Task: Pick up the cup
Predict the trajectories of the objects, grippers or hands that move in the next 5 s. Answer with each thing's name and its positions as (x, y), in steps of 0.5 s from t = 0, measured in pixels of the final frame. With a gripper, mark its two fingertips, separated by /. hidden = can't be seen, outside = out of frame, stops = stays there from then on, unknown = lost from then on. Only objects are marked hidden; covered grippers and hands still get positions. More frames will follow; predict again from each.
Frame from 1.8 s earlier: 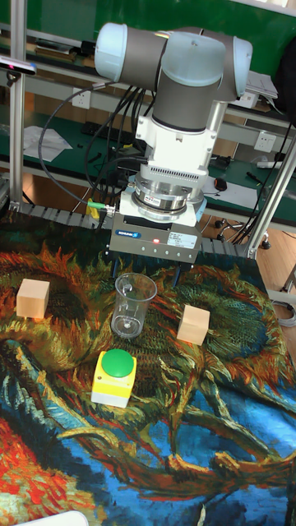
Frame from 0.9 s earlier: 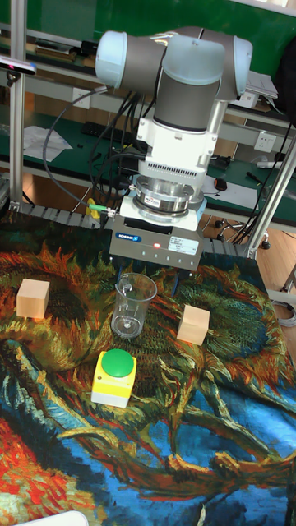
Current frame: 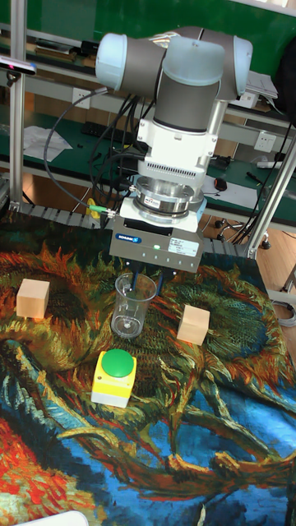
parallel gripper with dark blue fingers: (133, 291)/(158, 295) (139, 292)/(152, 294) (142, 292)/(148, 293) (140, 290)/(146, 291) (139, 288)/(145, 289) (141, 287)/(148, 288) (143, 294)/(150, 296) (145, 302)/(152, 303) (145, 313)/(152, 315) (143, 333)/(150, 335) (137, 337)/(148, 339)

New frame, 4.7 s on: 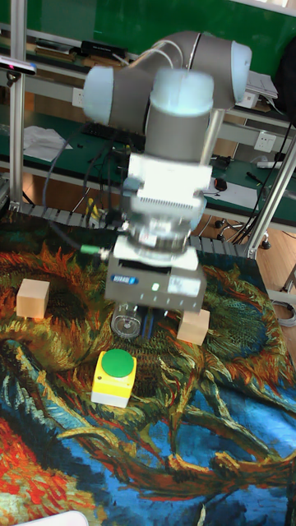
parallel gripper with dark blue fingers: (142, 337)/(149, 339) (134, 336)/(148, 339) (126, 335)/(146, 339) (119, 335)/(145, 339) (110, 316)/(157, 322) (101, 305)/(154, 313) (99, 300)/(155, 311) (100, 301)/(156, 312) (99, 301)/(155, 313) (106, 304)/(155, 314) (104, 303)/(158, 314)

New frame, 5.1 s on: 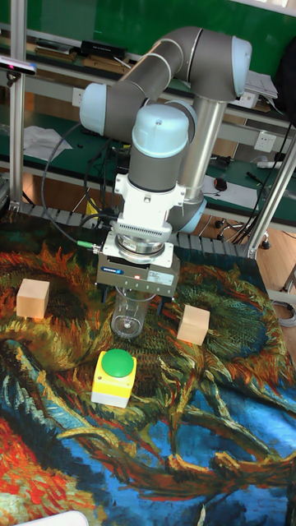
parallel gripper with dark blue fingers: (103, 303)/(159, 314) (101, 304)/(156, 316) (100, 303)/(154, 315) (110, 295)/(158, 306) (111, 294)/(159, 304) (110, 294)/(160, 304) (109, 294)/(160, 303) (109, 293)/(160, 303) (109, 292)/(160, 302) (110, 291)/(154, 300) (112, 293)/(156, 301)

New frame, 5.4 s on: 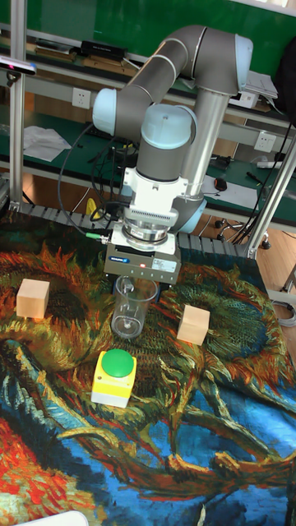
clear plastic cup: (133, 305) (133, 303) (133, 302) (133, 302) (133, 301) (133, 297) (132, 297) (130, 299) (129, 297) (128, 292) (133, 287)
parallel gripper with dark blue fingers: (114, 294)/(157, 302) (114, 293)/(157, 302) (115, 292)/(157, 301) (115, 291)/(157, 300) (114, 289)/(157, 297) (113, 285)/(157, 294) (112, 285)/(156, 293) (110, 286)/(155, 295) (108, 284)/(154, 293) (107, 280)/(154, 288) (113, 274)/(159, 283)

